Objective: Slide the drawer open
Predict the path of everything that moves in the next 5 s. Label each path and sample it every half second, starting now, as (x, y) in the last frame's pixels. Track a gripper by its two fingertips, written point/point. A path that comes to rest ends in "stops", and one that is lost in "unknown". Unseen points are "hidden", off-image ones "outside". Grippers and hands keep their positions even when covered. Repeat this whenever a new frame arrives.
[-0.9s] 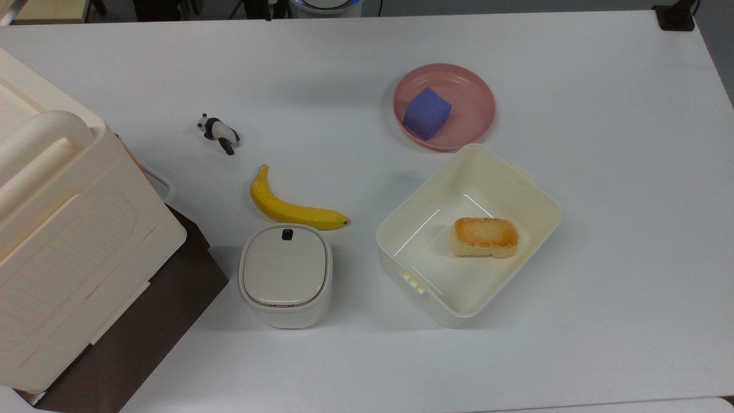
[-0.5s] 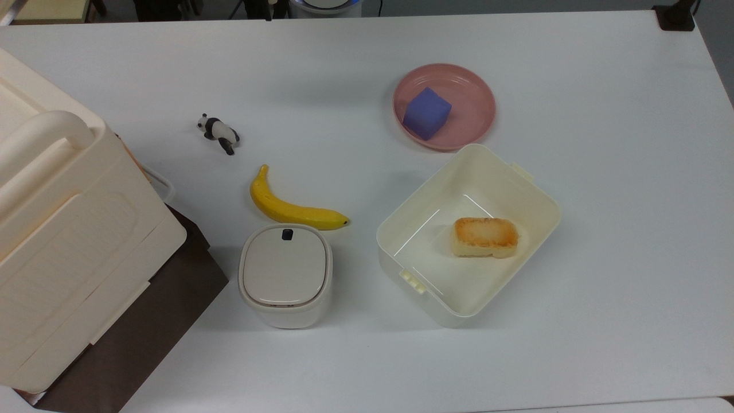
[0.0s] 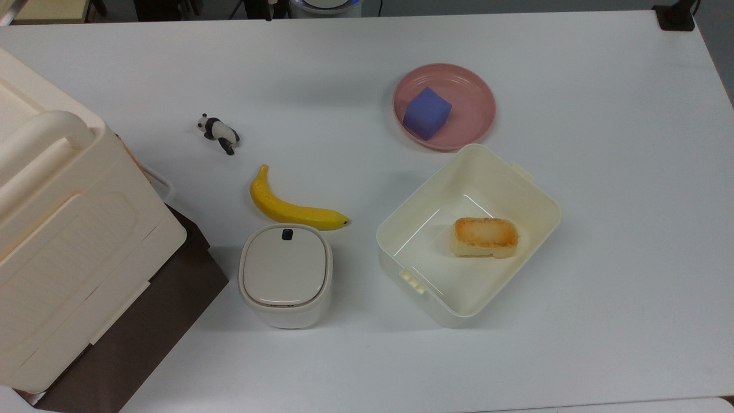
brown wooden drawer with white handle: (99, 224) (99, 224) (99, 224) (99, 224) (99, 224) (99, 224) (99, 224) (99, 224) (99, 224) (102, 221) (112, 211)
gripper: (204, 12)/(267, 18) (204, 13)/(267, 18) (206, 13)/(269, 18) (208, 14)/(271, 19) (198, 37)/(260, 27) (156, 103)/(213, 85) (135, 135)/(189, 117) (134, 159)/(186, 140) (127, 164)/(179, 145) (136, 164)/(189, 149) (154, 158)/(205, 141)

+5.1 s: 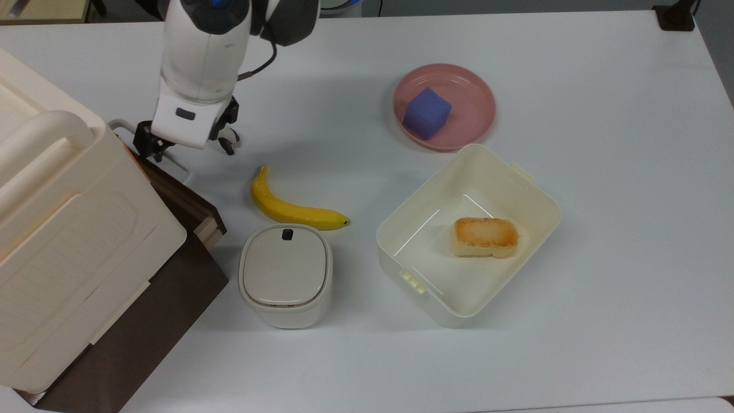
brown wooden drawer with white handle: (115, 209) (127, 196) stops
gripper: (159, 156)/(210, 138) (178, 143)/(228, 124) (188, 130)/(237, 110) (187, 93)/(247, 85) (193, 44)/(256, 56) (211, 32)/(272, 47) (218, 28)/(275, 44) (207, 22)/(265, 35) (198, 21)/(256, 33) (210, 9)/(270, 17) outside/(275, 5)

